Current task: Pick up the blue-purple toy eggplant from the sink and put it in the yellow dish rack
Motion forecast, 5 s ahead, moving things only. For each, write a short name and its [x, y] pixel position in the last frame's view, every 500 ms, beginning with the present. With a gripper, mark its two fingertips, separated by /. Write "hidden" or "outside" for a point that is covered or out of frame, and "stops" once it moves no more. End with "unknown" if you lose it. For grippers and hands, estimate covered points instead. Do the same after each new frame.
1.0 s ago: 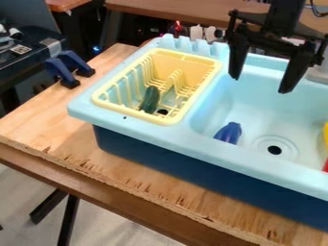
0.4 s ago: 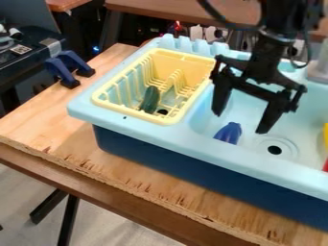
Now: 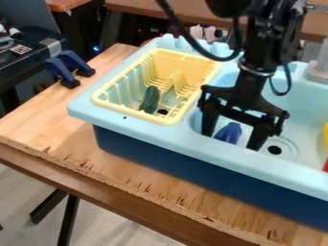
blue-purple toy eggplant: [227, 136] [227, 136] [228, 138] [228, 90] [193, 66] [159, 82] [147, 94] [161, 97] [163, 106] [165, 107] [166, 108]
black robot gripper: [206, 137]/[250, 154] [206, 143]/[247, 157] [211, 144]/[241, 154] [210, 98]/[245, 101] [174, 75]/[210, 77] [142, 89]/[175, 92] [131, 101]/[160, 104] [146, 105]/[174, 108] [149, 110]/[175, 113] [160, 92]/[194, 97] [172, 73]/[212, 81]

